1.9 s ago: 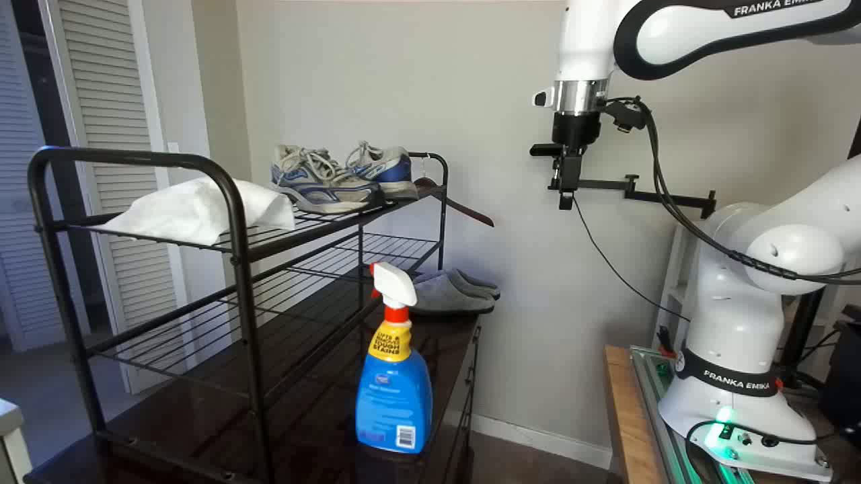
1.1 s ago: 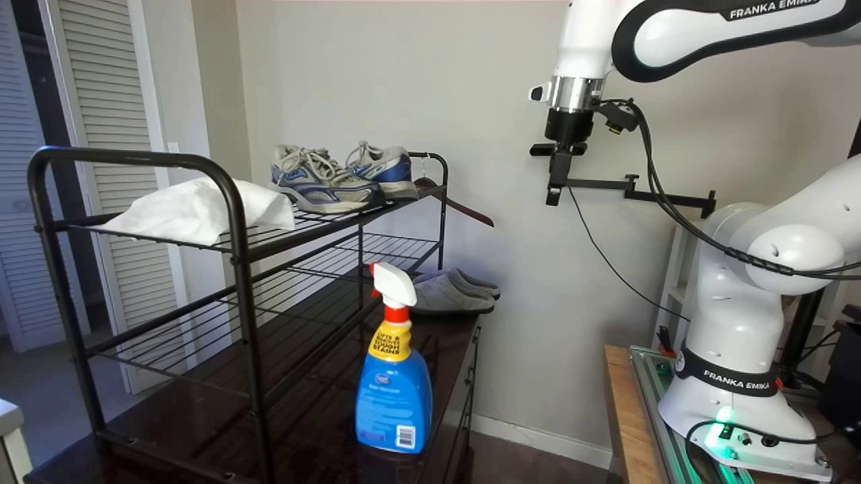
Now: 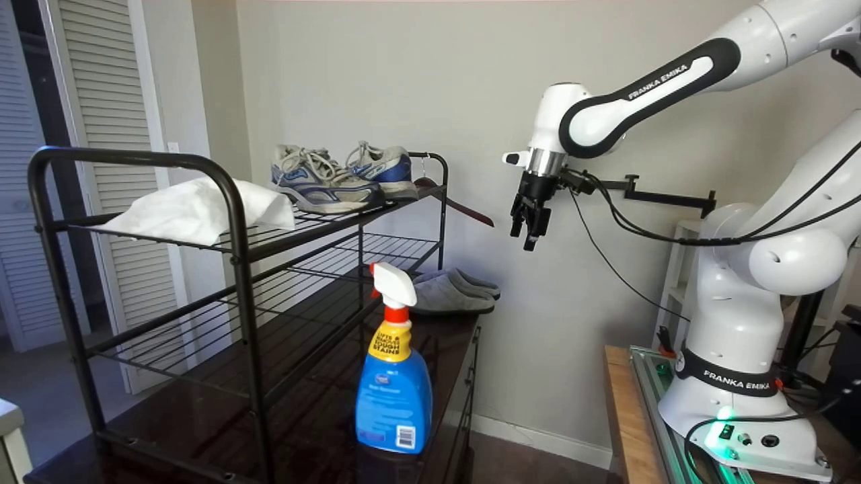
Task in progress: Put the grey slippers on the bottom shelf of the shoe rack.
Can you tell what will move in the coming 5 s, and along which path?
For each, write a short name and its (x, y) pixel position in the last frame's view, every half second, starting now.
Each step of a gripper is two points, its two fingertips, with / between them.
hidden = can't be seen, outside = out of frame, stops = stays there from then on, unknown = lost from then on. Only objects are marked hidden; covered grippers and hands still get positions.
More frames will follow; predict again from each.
gripper: (514, 237)/(526, 250) (511, 243)/(523, 255) (520, 261)/(533, 270) (512, 260)/(527, 268) (512, 261)/(526, 268) (489, 267)/(497, 274) (476, 269)/(481, 279) (473, 275)/(478, 284) (475, 272)/(480, 279) (475, 278)/(481, 284) (466, 278)/(471, 284)

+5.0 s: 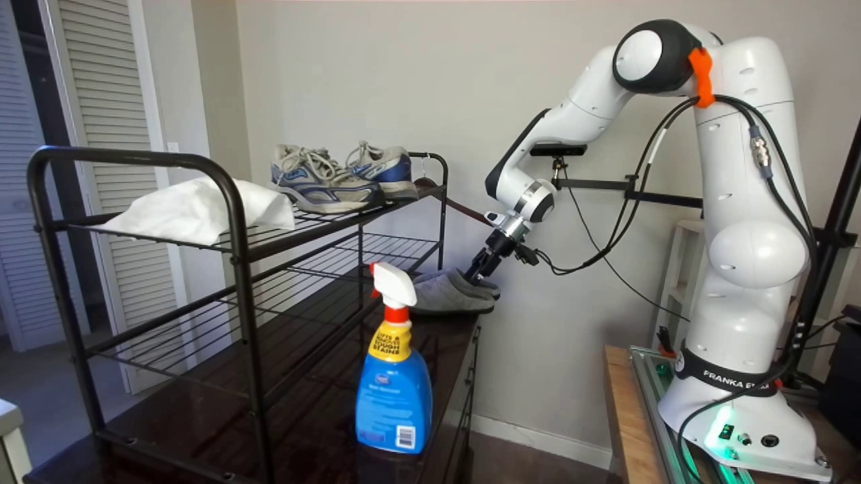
grey slipper: (444, 297) (444, 297) (444, 297) (443, 296) (441, 294) (468, 290) (494, 286) (497, 275) (496, 262) (496, 251) (494, 250)
grey slipper: (455, 285) (451, 284) (445, 282) (444, 282) (443, 282) (467, 280) (490, 279) (494, 268) (495, 256) (495, 244) (494, 244)
gripper: (466, 278)/(471, 284) (453, 280)/(457, 287) (443, 281)/(446, 288) (438, 283)/(440, 289) (437, 287)/(437, 289) (454, 290)/(454, 291) (488, 284)/(489, 284) (495, 274)/(496, 274) (495, 263)/(496, 263) (489, 248)/(489, 248) (487, 248)/(487, 248)

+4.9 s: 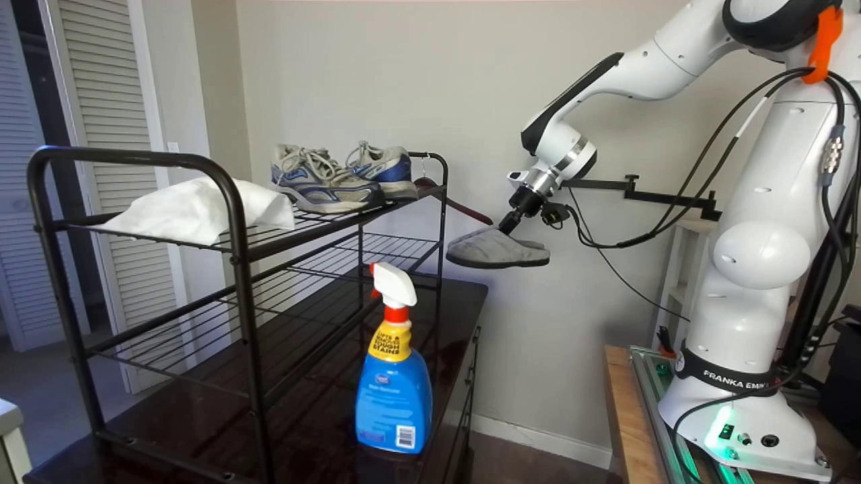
grey slipper: (496, 250) (480, 252) (471, 245) (446, 226) (443, 226) (423, 229) (417, 240) (416, 242) (411, 240) (403, 238) (400, 238)
grey slipper: (495, 243) (484, 244) (479, 235) (455, 221) (451, 222) (432, 223) (428, 233) (429, 237) (424, 235) (417, 233) (414, 234)
gripper: (488, 248)/(489, 248) (476, 247)/(476, 248) (470, 237)/(469, 238) (444, 217)/(443, 217) (442, 219)/(442, 219) (424, 222)/(423, 222) (417, 234)/(416, 234) (419, 235)/(418, 235) (414, 236)/(413, 236) (408, 231)/(407, 231) (405, 231)/(403, 231)

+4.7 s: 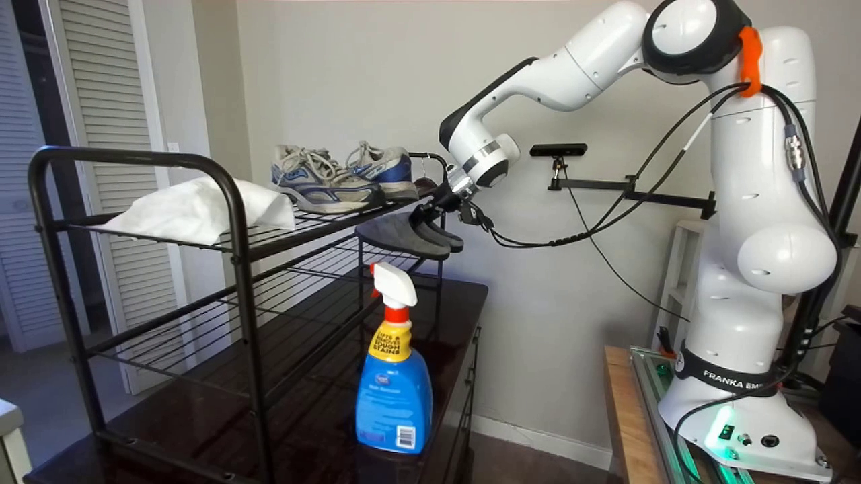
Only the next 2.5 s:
gripper: (405, 230)/(404, 230) (404, 232)/(403, 232) (402, 234)/(401, 234) (403, 233)/(398, 234) (413, 228)/(403, 230) (434, 221)/(425, 224)

